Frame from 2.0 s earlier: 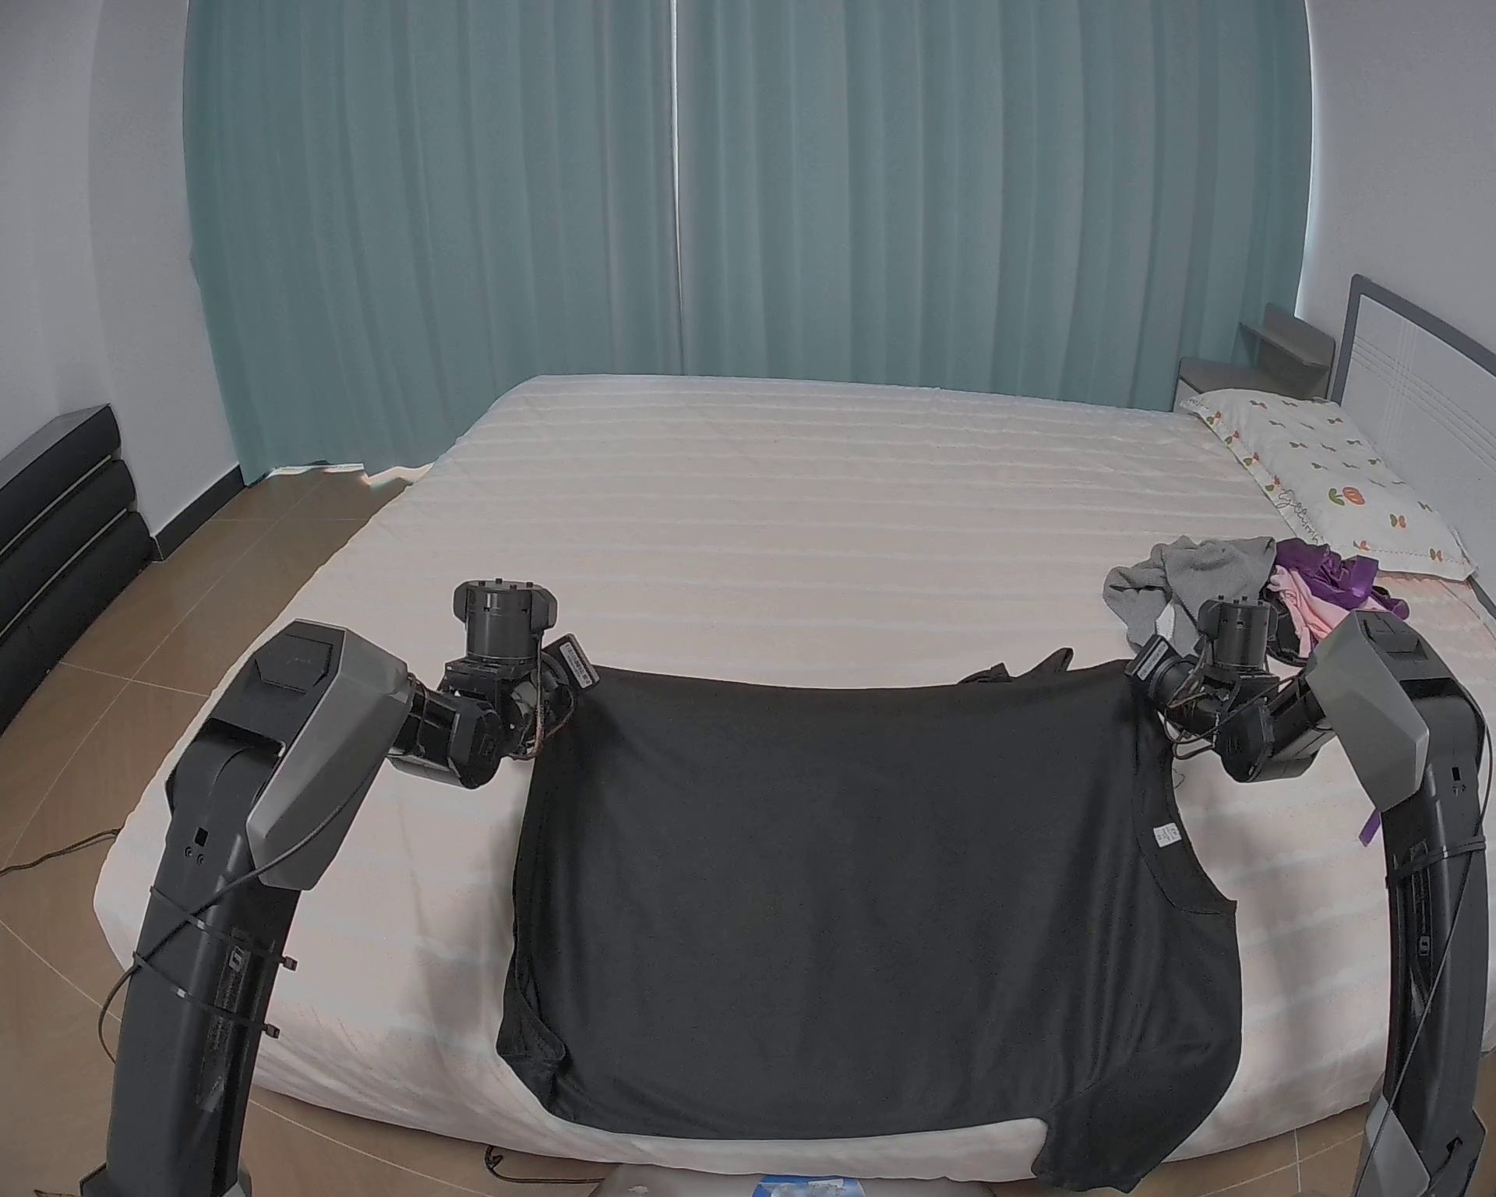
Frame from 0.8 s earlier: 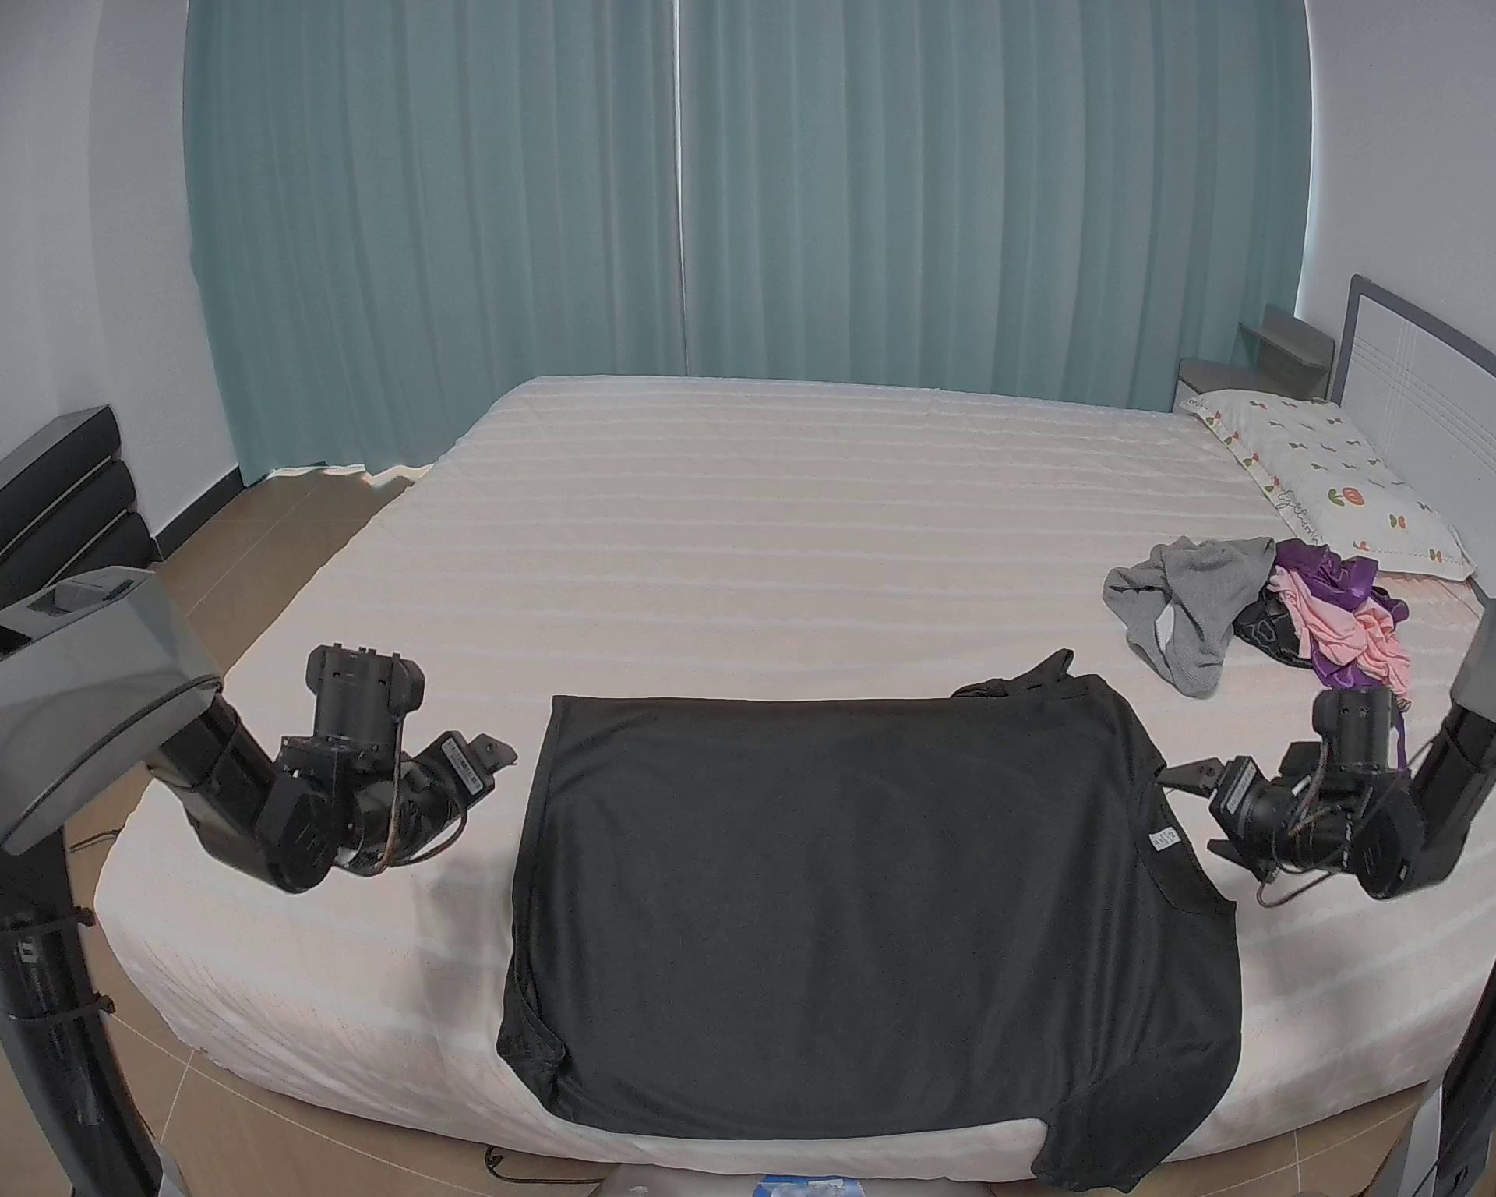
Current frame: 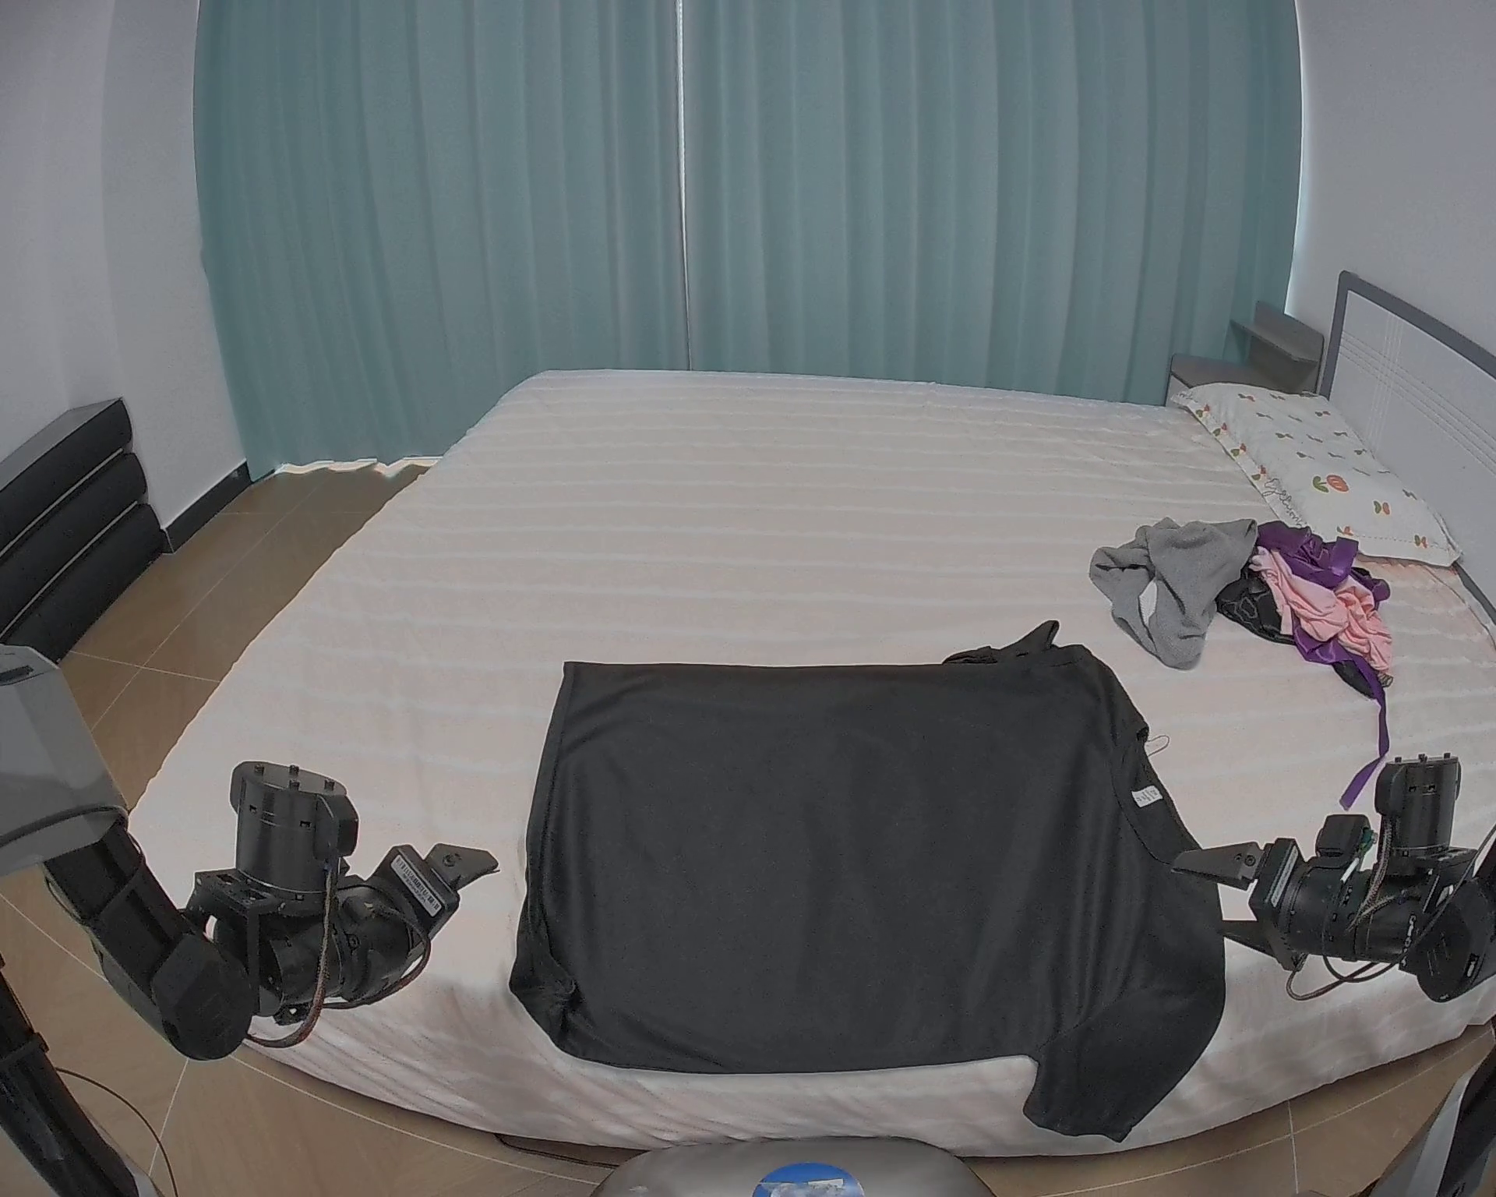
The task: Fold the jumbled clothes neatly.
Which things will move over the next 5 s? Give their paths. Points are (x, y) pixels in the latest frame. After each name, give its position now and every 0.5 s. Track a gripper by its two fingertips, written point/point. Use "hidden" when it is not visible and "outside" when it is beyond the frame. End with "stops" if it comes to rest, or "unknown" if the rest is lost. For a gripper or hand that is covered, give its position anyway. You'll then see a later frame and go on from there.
black T-shirt: (867, 860) (832, 860) (809, 868) (790, 874) stops
robot's left gripper: (423, 947)/(491, 867) (450, 972)/(522, 894) (501, 961)/(574, 886) (442, 1000)/(517, 935) (380, 1046)/(456, 988) (369, 1035)/(445, 989) (376, 1048)/(451, 1004) (408, 1022)/(412, 1019) (389, 1024)/(393, 1021) stops
robot's right gripper: (1179, 868)/(1221, 929) (1170, 885)/(1214, 944) (1156, 901)/(1203, 956) (1155, 905)/(1202, 960) (1156, 906)/(1204, 961) (1157, 906)/(1204, 961) (1157, 906)/(1204, 961) (1152, 917)/(1202, 967) (1133, 930)/(1193, 966) (1101, 929)/(1163, 958) (1127, 907)/(1131, 909)

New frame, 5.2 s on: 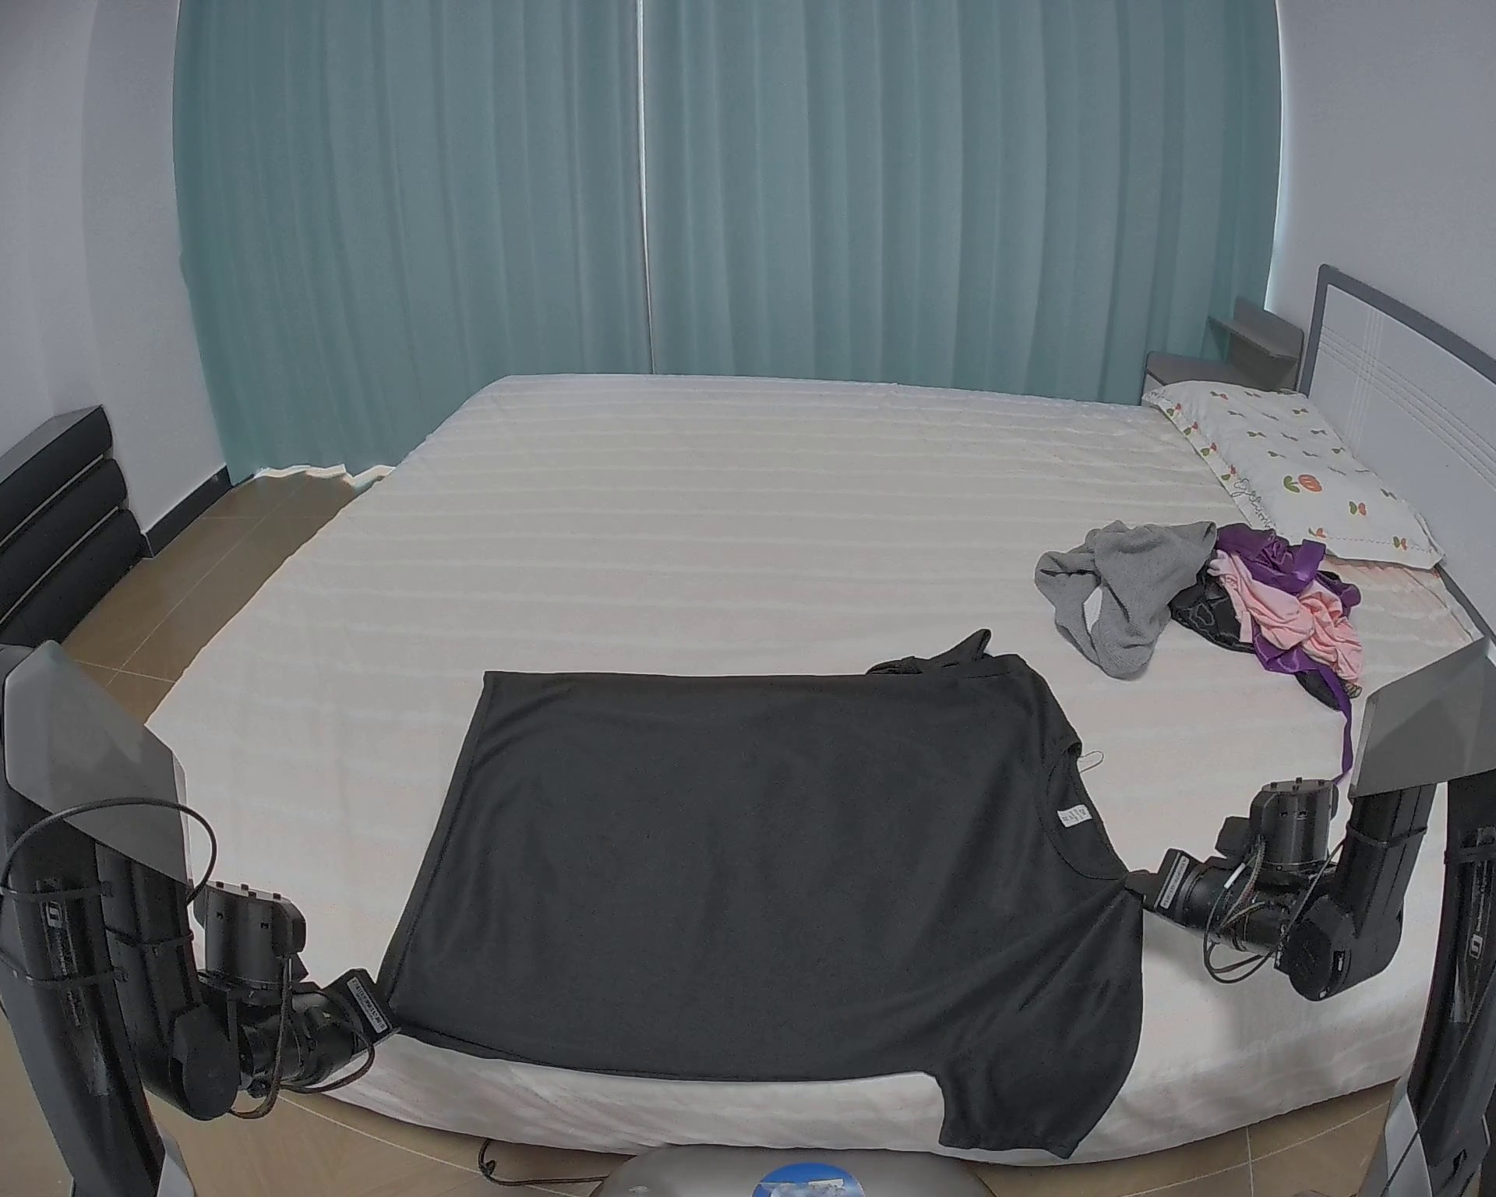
black T-shirt: (783, 870) (782, 864) (781, 860) (781, 860) (781, 860) (781, 860) (783, 862) (788, 872) (792, 880) (797, 894) (799, 914)
robot's left gripper: (386, 1020)/(390, 1017) (386, 1020)/(390, 1017) (386, 1020)/(390, 1017) (388, 1027)/(392, 1024) (385, 1020)/(390, 1017) (385, 1019)/(389, 1016) (383, 1021)/(388, 1018) (375, 1031)/(379, 1028) (364, 1042)/(368, 1040) (377, 1055)/(382, 1053) (365, 1090)/(371, 1088)
robot's right gripper: (1133, 885)/(1136, 887) (1132, 855)/(1137, 858) (1106, 874)/(1163, 908) (1101, 969)/(1161, 976) (1070, 1000)/(1130, 1011) (1101, 1003)/(1108, 1004) (1128, 998)/(1132, 998) (1152, 1065)/(1155, 1066) (1164, 1074)/(1168, 1074) (1183, 1091)/(1187, 1090) (1191, 1110)/(1195, 1109)

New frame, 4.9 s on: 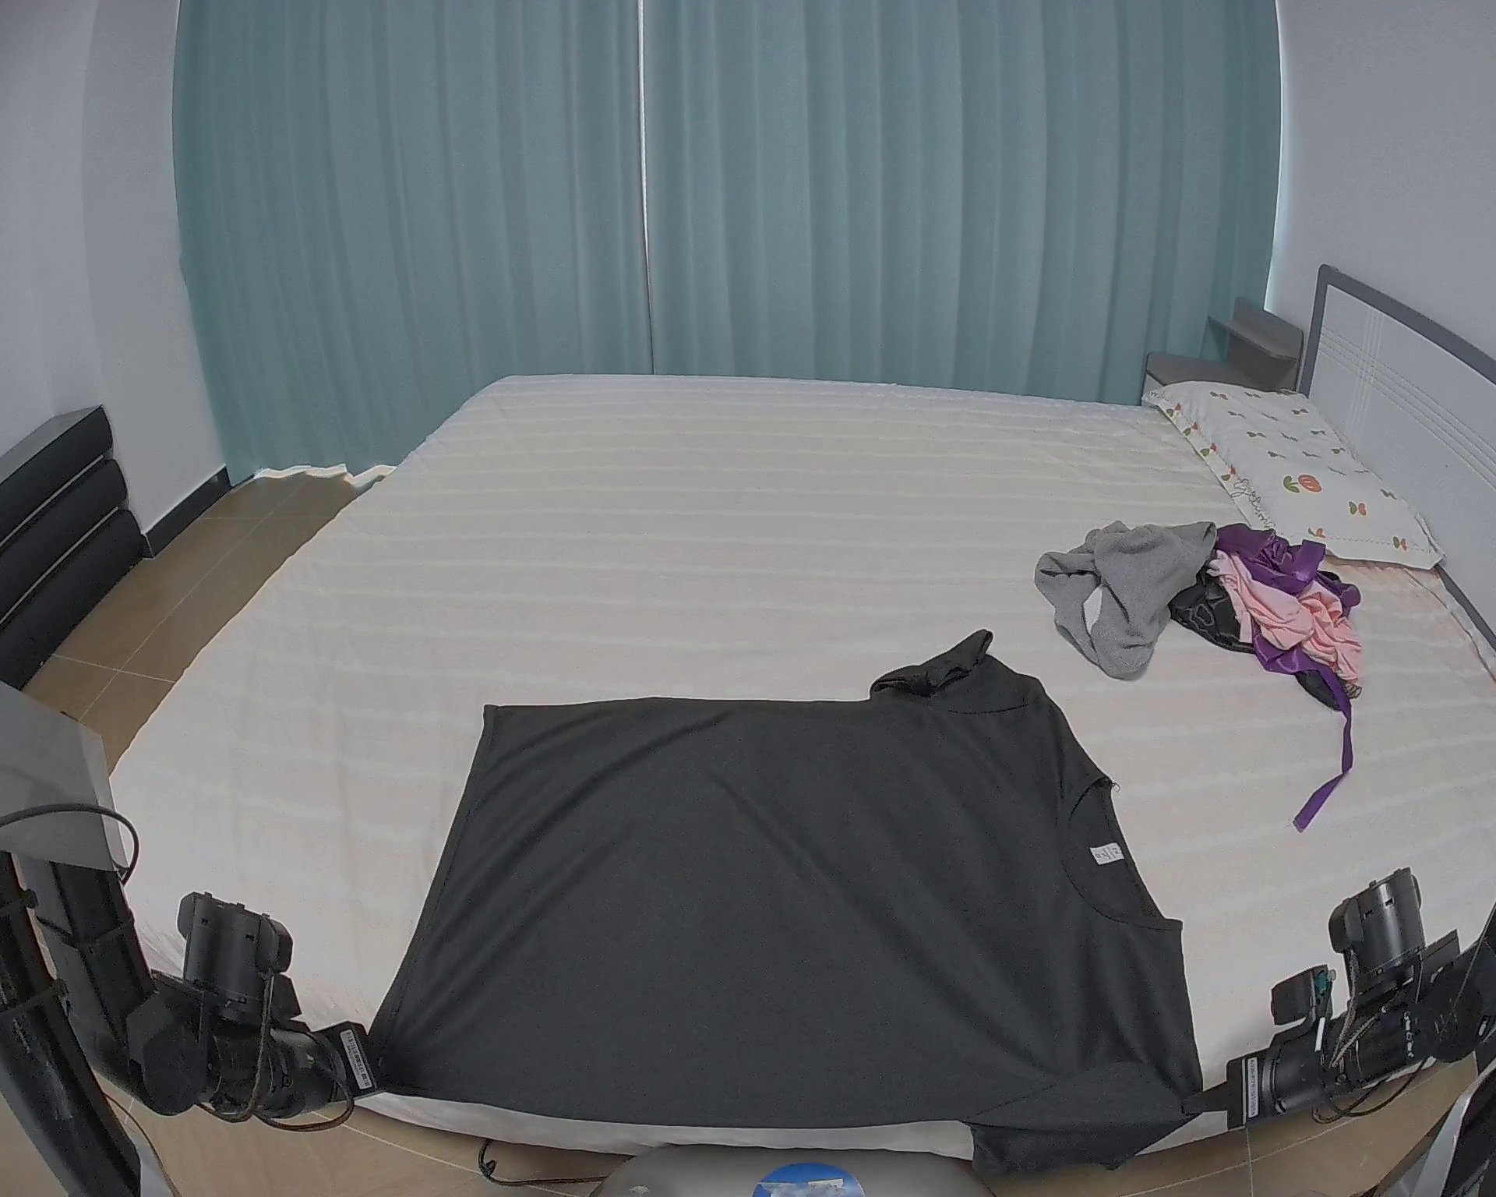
black T-shirt: (799, 907) (799, 929) (799, 940) (798, 925) (799, 891) stops
robot's left gripper: (373, 1078)/(378, 1077) (359, 1101)/(364, 1100) (347, 1120)/(353, 1120) (347, 1063)/(353, 1062) (340, 951)/(346, 949) (345, 917)/(350, 914) (375, 905)/(380, 903) (405, 905)/(410, 903) (420, 916)/(425, 913) (381, 931)/(462, 883) (360, 923)/(435, 863)
robot's right gripper: (1189, 1108)/(1194, 1106) (1198, 1122)/(1202, 1120) (1205, 1133)/(1210, 1131) (1212, 1066)/(1216, 1064) (1211, 974)/(1216, 973) (1204, 961)/(1208, 960) (1176, 927)/(1181, 927) (1152, 908)/(1156, 908) (1125, 903)/(1130, 903) (1092, 885)/(1171, 901) (1120, 861)/(1191, 890)

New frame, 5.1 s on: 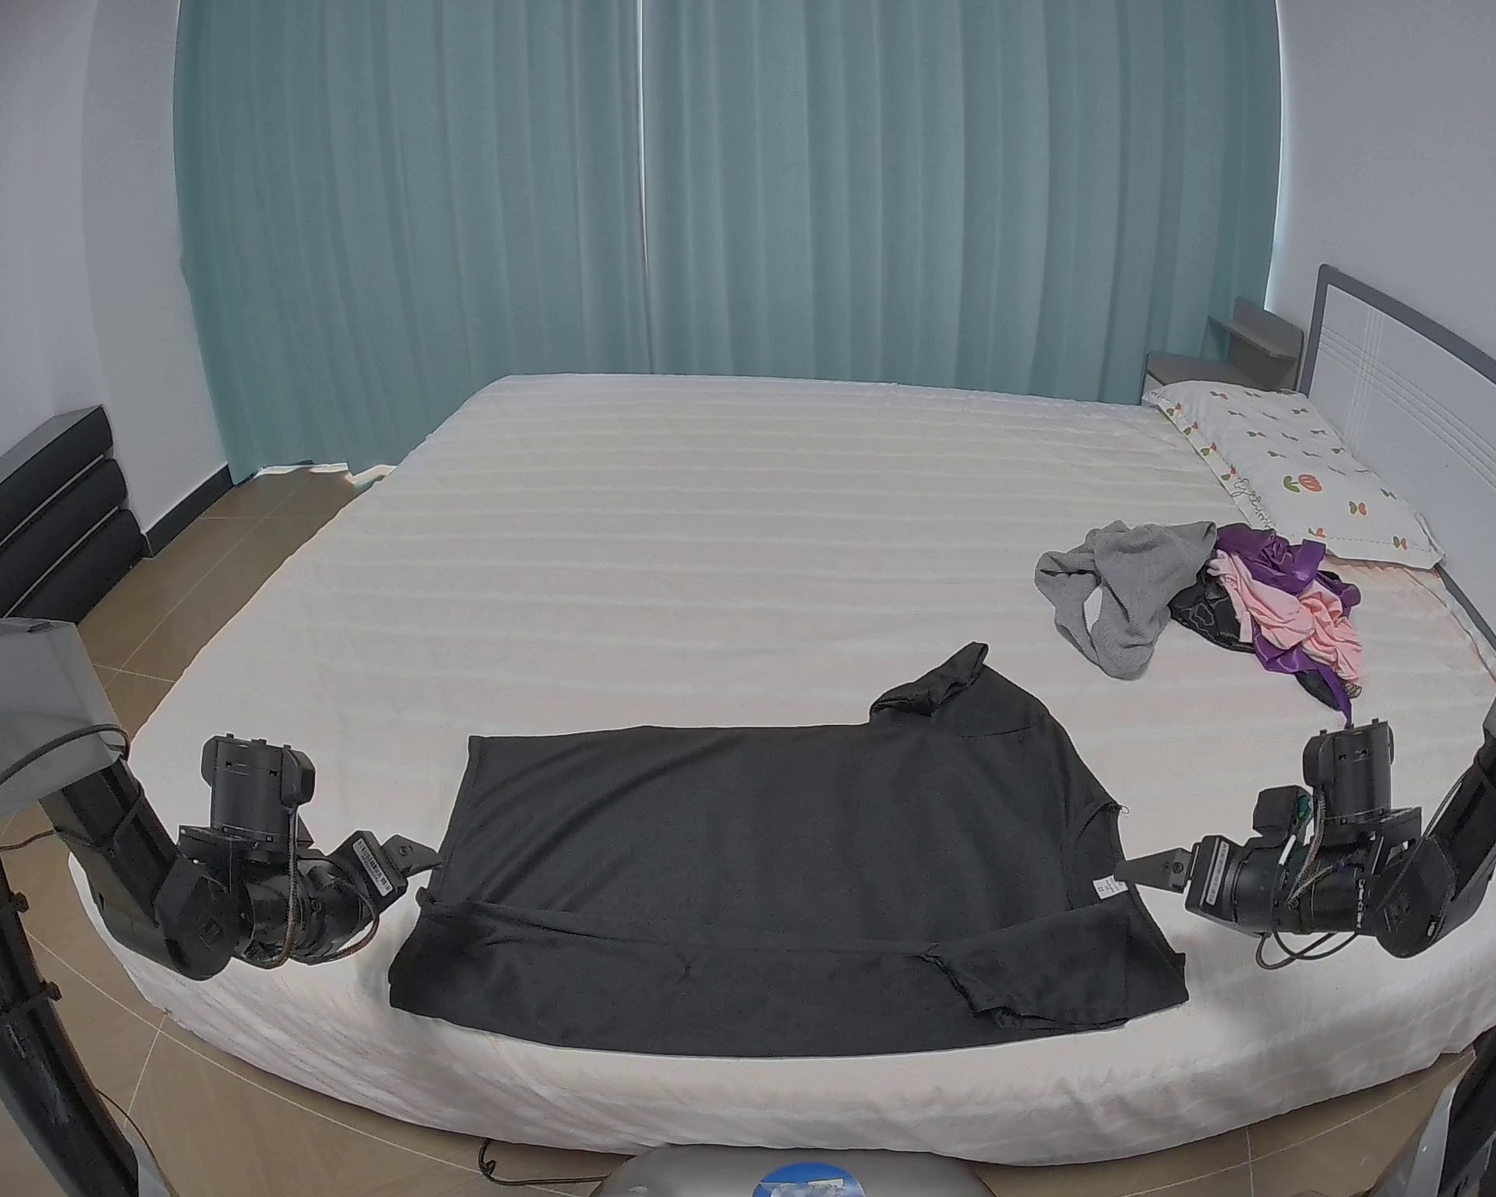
robot's left gripper: (360, 925)/(434, 864) (359, 926)/(432, 863) (355, 920)/(425, 854) (375, 924)/(441, 855) (421, 925)/(490, 861) (440, 893)/(444, 890) (419, 902)/(422, 899) stops
robot's right gripper: (1120, 876)/(1189, 905) (1113, 908)/(1181, 938) (1109, 915)/(1179, 944) (1107, 918)/(1177, 945) (1103, 917)/(1173, 944) (1099, 906)/(1168, 933) (1098, 900)/(1166, 927) (1070, 894)/(1135, 913) (1061, 904)/(1124, 918) (1100, 922)/(1107, 923) (1118, 905)/(1122, 905)

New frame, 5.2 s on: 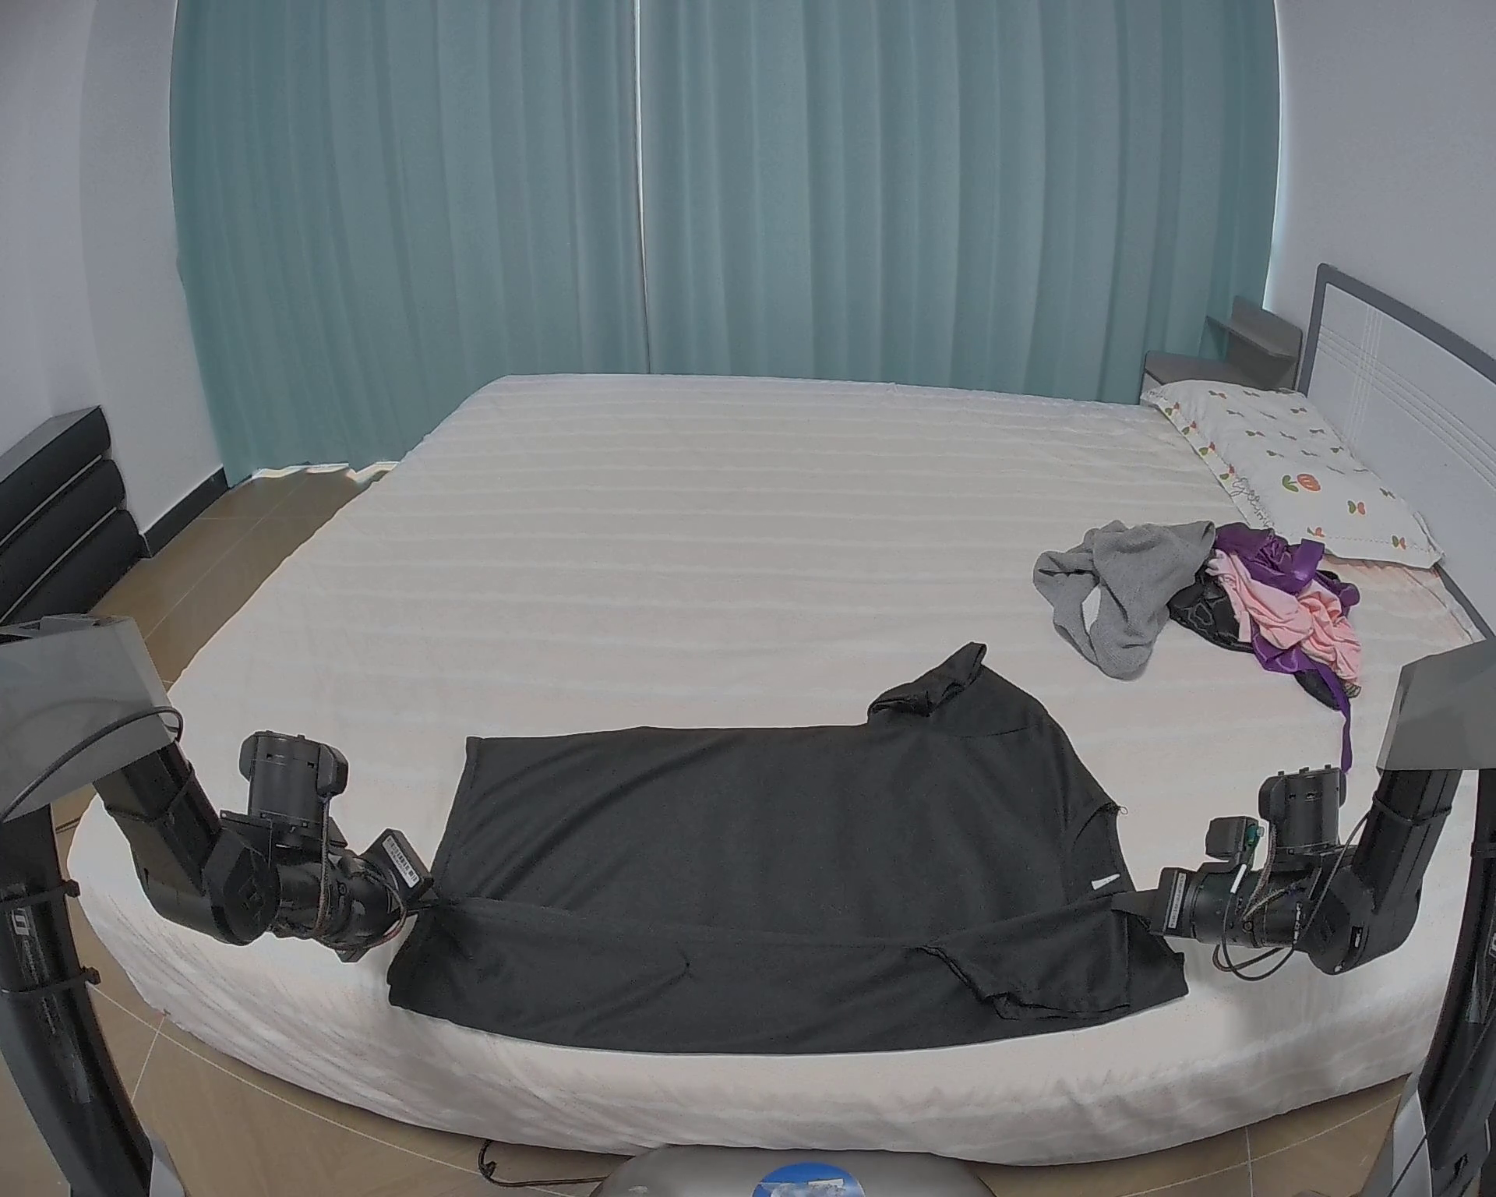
robot's left gripper: (429, 904)/(432, 900) (397, 925)/(463, 859) (411, 903)/(481, 847) (439, 889)/(443, 886) (407, 883)/(411, 880) (383, 885)/(387, 881) (358, 846)/(362, 841) (358, 869)/(362, 865) (352, 911)/(356, 907) (358, 907)/(362, 903) (391, 887)/(395, 883)
robot's right gripper: (1117, 905)/(1120, 906) (1115, 903)/(1119, 904) (1115, 902)/(1119, 903) (1115, 885)/(1118, 886) (1131, 883)/(1134, 884) (1142, 881)/(1145, 881) (1164, 881)/(1167, 882) (1170, 908)/(1173, 909) (1178, 951)/(1181, 952) (1177, 929)/(1180, 929) (1134, 905)/(1137, 905)

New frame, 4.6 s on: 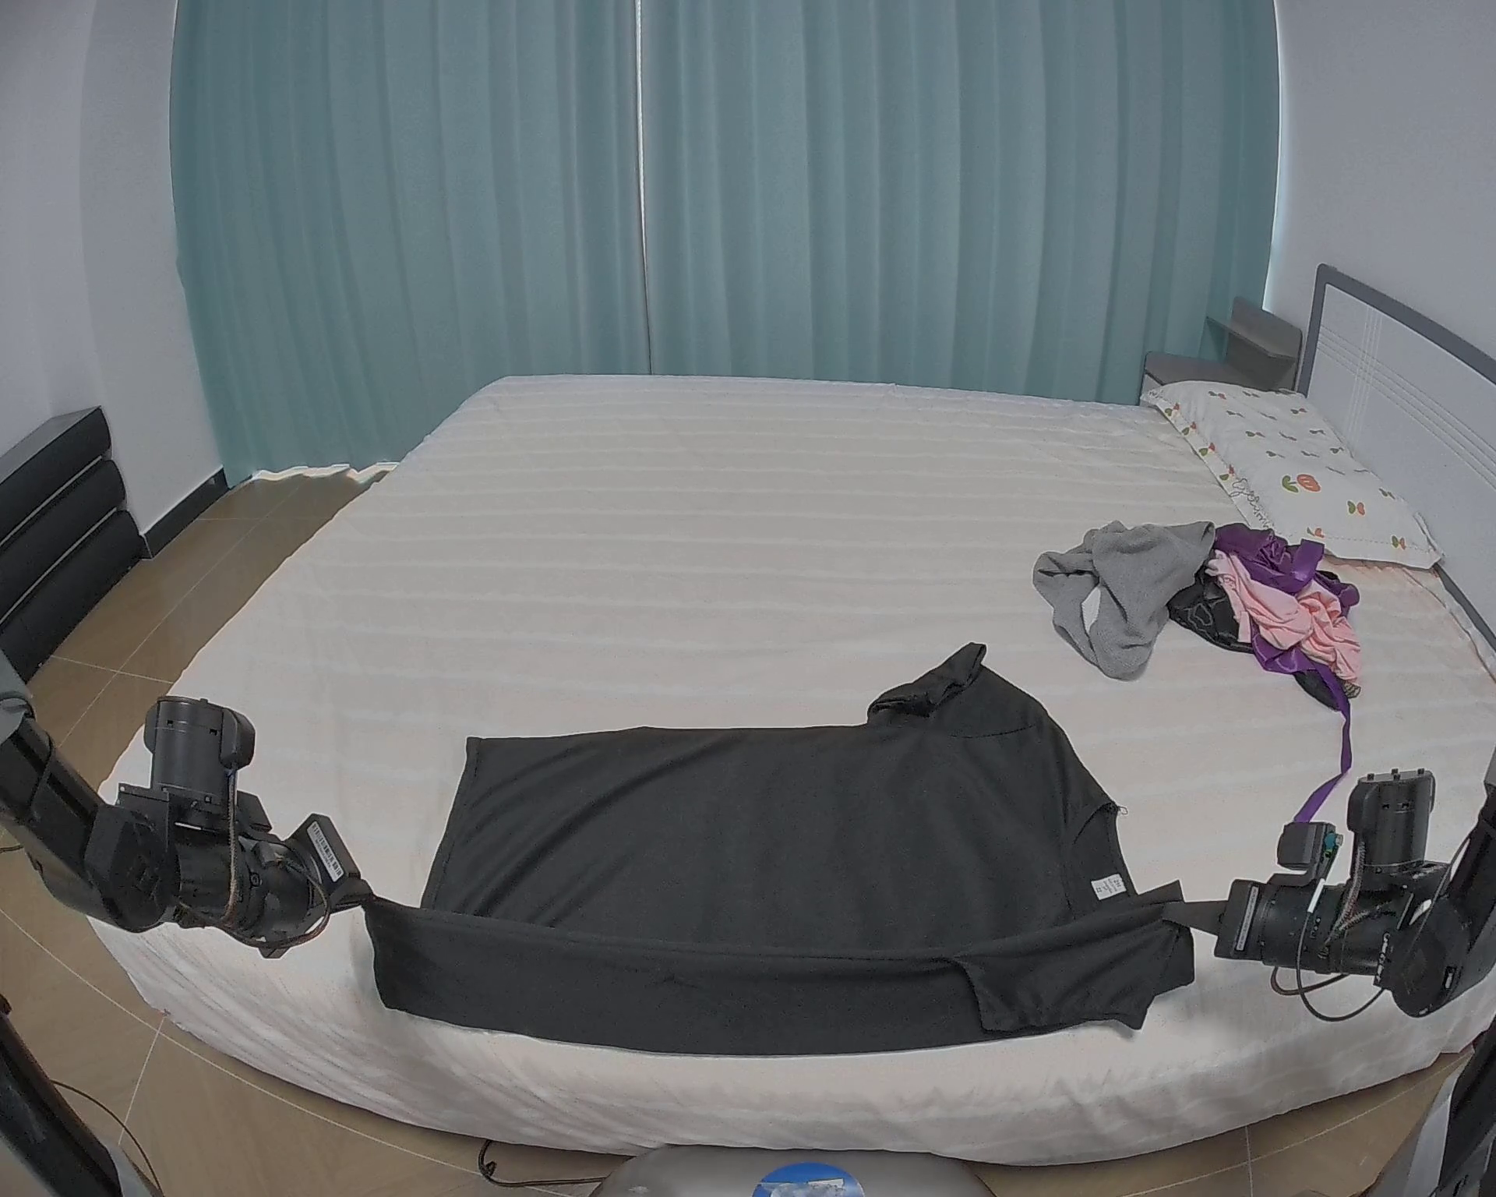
black T-shirt: (792, 884) (792, 884) (792, 884) (792, 884) (792, 885) (792, 892) (792, 910) stops
robot's left gripper: (363, 899)/(367, 895) (396, 887)/(400, 883) (410, 899)/(414, 895) (380, 938)/(446, 873) (362, 928)/(424, 856) (362, 922)/(422, 847) (364, 898)/(423, 823) (405, 805)/(465, 732) (442, 769)/(496, 700) (447, 780)/(501, 714) (451, 784)/(508, 723)
robot's right gripper: (1169, 915)/(1172, 916) (1129, 903)/(1132, 903) (1113, 899)/(1117, 900) (1082, 888)/(1142, 905) (1096, 864)/(1153, 890) (1093, 868)/(1151, 893) (1094, 865)/(1152, 890) (1095, 863)/(1153, 888) (1094, 865)/(1152, 890) (1088, 877)/(1146, 902) (1083, 882)/(1142, 906)

